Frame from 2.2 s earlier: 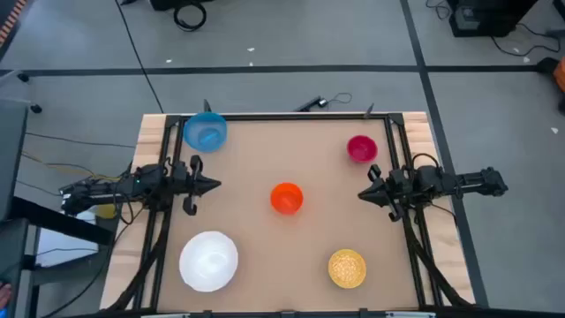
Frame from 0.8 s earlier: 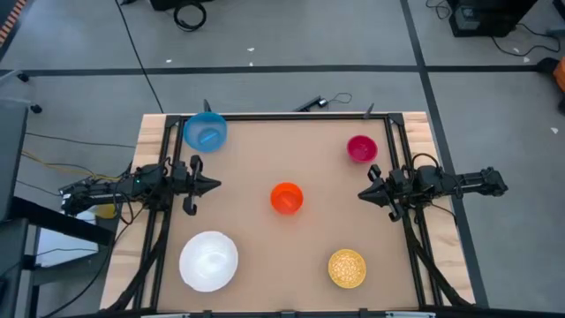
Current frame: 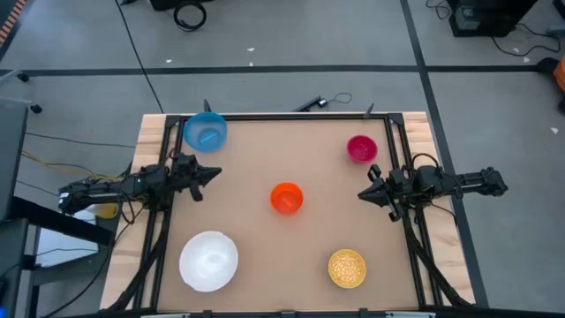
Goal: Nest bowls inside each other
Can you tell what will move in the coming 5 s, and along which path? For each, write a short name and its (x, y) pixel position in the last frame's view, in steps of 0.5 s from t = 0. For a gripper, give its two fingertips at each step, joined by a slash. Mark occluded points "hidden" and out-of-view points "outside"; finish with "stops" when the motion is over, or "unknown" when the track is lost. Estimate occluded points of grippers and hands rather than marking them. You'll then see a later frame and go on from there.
robot's left gripper: (221, 171)/(221, 171) (220, 177)/(221, 177) (220, 174)/(225, 178) (197, 145)/(205, 147) (185, 137)/(194, 138) (181, 142)/(189, 144) (184, 153)/(192, 155) (191, 147)/(198, 150) (202, 143)/(209, 148) (210, 151)/(213, 154) (230, 151)/(230, 151)
robot's right gripper: (359, 197)/(358, 195) (384, 132)/(383, 133) (349, 165)/(349, 165) (300, 158)/(304, 157) (240, 132)/(247, 131) (232, 127)/(240, 127) (231, 128)/(238, 128) (227, 129)/(234, 130) (230, 137)/(238, 138) (231, 126)/(238, 128) (269, 108)/(277, 104)

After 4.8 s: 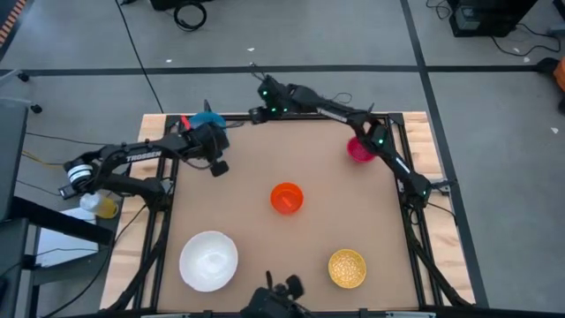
blue bowl: (206, 132) (206, 132) (206, 133) (212, 134) (234, 137) (248, 148) (250, 150) (254, 147) (261, 148) (240, 182) (223, 225)
robot's left gripper: (223, 151)/(223, 151) (226, 139)/(226, 140) (215, 143)/(221, 151) (219, 152)/(220, 153) (235, 165)/(235, 165) (242, 171)/(242, 171) (244, 172)/(244, 173) (246, 166)/(245, 166) (252, 169)/(252, 170) (221, 154)/(224, 166) (214, 150)/(218, 161)
robot's right gripper: (258, 118)/(267, 116) (280, 90)/(288, 87) (280, 104)/(289, 100) (278, 110)/(286, 106) (287, 116)/(293, 110) (276, 129)/(280, 120) (264, 129)/(268, 121) (263, 136)/(267, 127) (271, 134)/(272, 133) (260, 157)/(261, 156) (219, 212)/(219, 211)

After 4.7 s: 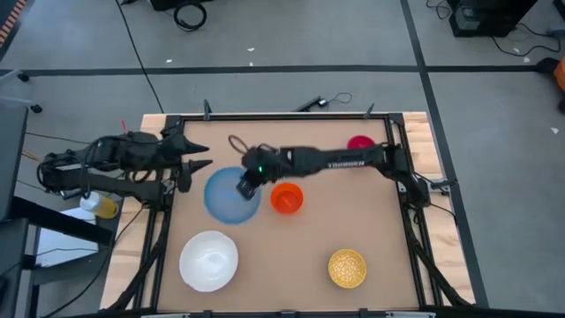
blue bowl: (232, 195) (217, 245) (209, 259) (228, 240) (274, 237) (277, 235) (268, 231) (247, 230) (221, 236) (220, 244) (222, 249)
orange bowl: (287, 198) (287, 198) (287, 198) (287, 197) (312, 162) (318, 153) stops
robot's left gripper: (211, 151)/(214, 162) (216, 152)/(219, 162) (219, 167)/(223, 176) (222, 175)/(227, 183) (226, 167)/(232, 176) (223, 169)/(229, 178) (220, 169)/(227, 179) (219, 169)/(225, 178) (215, 166)/(221, 175) (215, 168)/(221, 176) (225, 166)/(231, 174)
robot's right gripper: (241, 181)/(241, 180) (218, 228)/(218, 227) (218, 239)/(223, 232) (248, 224)/(256, 214) (251, 215)/(257, 206) (282, 207)/(286, 197) (281, 213)/(285, 205) (254, 211)/(254, 211) (221, 216)/(221, 215) (225, 223)/(226, 222) (228, 224)/(228, 223)

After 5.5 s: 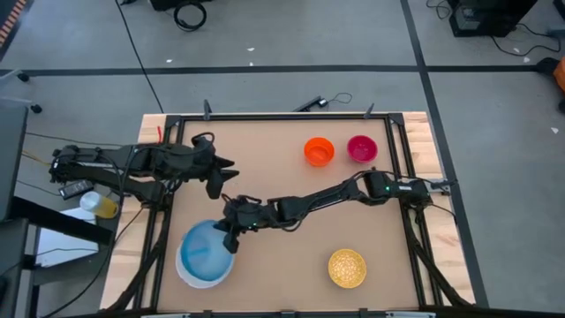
robot's left gripper: (234, 163)/(238, 172) (232, 166)/(236, 175) (217, 172)/(223, 180) (209, 199)/(215, 207) (230, 178)/(235, 187) (264, 173)/(266, 182) (266, 189)/(269, 196) (241, 227)/(247, 231) (216, 230)/(224, 234) (198, 232)/(206, 237) (207, 226)/(215, 230)
robot's right gripper: (213, 227)/(214, 226) (218, 236)/(222, 226) (252, 196)/(261, 185) (306, 156)/(315, 146) (346, 146)/(356, 140) (347, 205)/(355, 198) (339, 231)/(342, 221) (316, 237)/(316, 226) (298, 220)/(302, 211) (314, 160)/(323, 156) (327, 153)/(336, 150)

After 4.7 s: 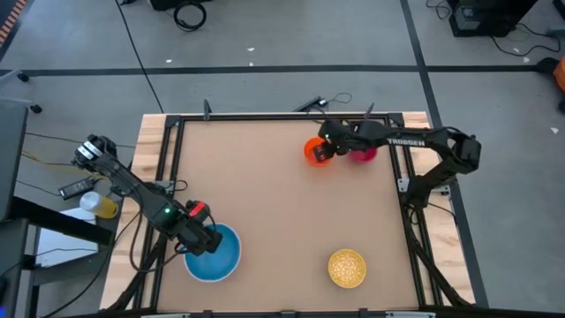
orange bowl: (319, 152) (308, 165) (279, 191) (233, 229) (218, 243) (213, 254) stops
yellow patterned bowl: (347, 269) (347, 269) (347, 269) (347, 269) (347, 269) (347, 269) (347, 269) (347, 269) (347, 269) (319, 261) (272, 253)
robot's left gripper: (201, 233)/(209, 237) (214, 216)/(222, 221) (204, 195)/(211, 201) (198, 186)/(203, 192) (194, 182)/(199, 189) (196, 181)/(201, 188) (215, 170)/(219, 178) (233, 176)/(235, 186) (251, 185)/(253, 195) (243, 182)/(245, 192) (223, 170)/(227, 178)
robot's right gripper: (323, 151)/(333, 147) (327, 158)/(334, 155) (281, 183)/(281, 183) (235, 223)/(235, 223) (219, 229)/(220, 228) (223, 232)/(228, 225) (269, 209)/(274, 201) (343, 249)/(347, 241) (351, 258)/(354, 252) (323, 248)/(324, 247) (250, 231)/(250, 230)

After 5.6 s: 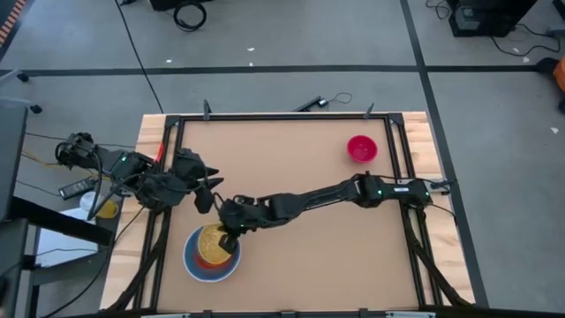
pink bowl: (362, 149) (362, 149) (362, 149) (362, 149) (362, 149) (355, 153) (318, 174) (252, 212) (231, 229) (221, 240) (214, 249)
robot's left gripper: (219, 171)/(224, 178) (218, 170)/(223, 177) (219, 174)/(223, 182) (225, 159)/(231, 166) (247, 160)/(253, 165) (252, 165)/(258, 171) (236, 160)/(241, 166) (222, 162)/(227, 169) (214, 169)/(218, 176) (211, 174)/(215, 182) (213, 173)/(217, 180)
robot's right gripper: (219, 231)/(219, 230) (223, 238)/(227, 231) (262, 194)/(269, 186) (324, 160)/(330, 154) (349, 160)/(355, 155) (344, 159)/(346, 157) (310, 180)/(311, 179) (252, 224)/(253, 223) (221, 249)/(221, 247) (225, 260)/(224, 253) (223, 249)/(225, 236)

